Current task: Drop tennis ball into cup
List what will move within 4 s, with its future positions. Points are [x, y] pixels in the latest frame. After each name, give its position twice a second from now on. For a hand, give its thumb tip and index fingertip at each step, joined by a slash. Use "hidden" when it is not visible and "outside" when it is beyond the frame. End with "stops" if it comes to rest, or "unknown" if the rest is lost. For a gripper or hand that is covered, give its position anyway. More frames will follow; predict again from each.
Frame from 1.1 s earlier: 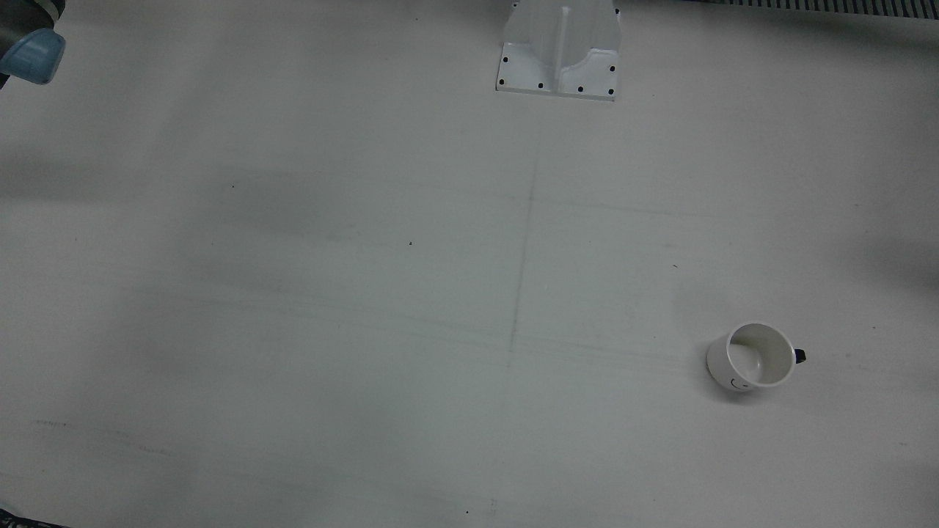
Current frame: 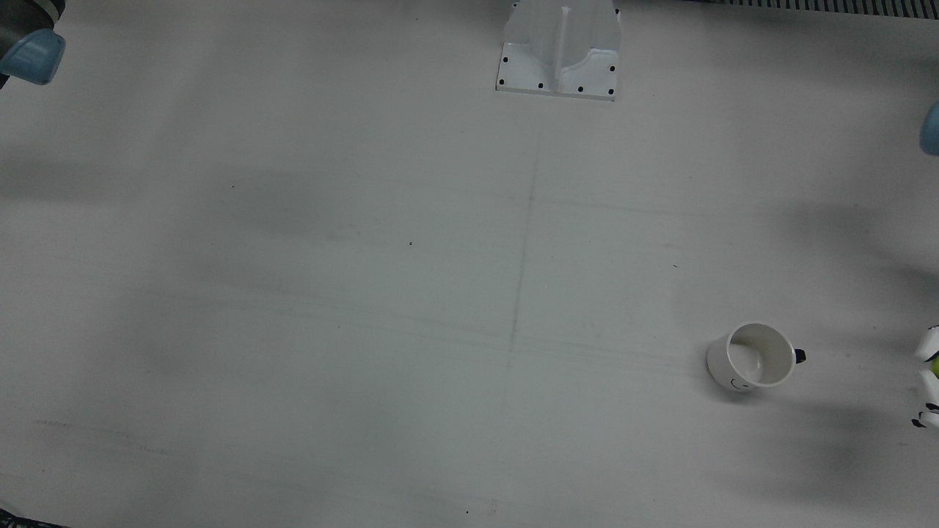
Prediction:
yellow tennis ball: [938, 367] [882, 354] [826, 342] [780, 332] [780, 337] [758, 355] [751, 360] stops
five-fingered robot hand: [917, 358]/[920, 374] [858, 341]/[848, 367] [799, 325]/[776, 359] [751, 311]/[716, 357] [753, 311]/[717, 371] [749, 298]/[720, 370] outside outside outside

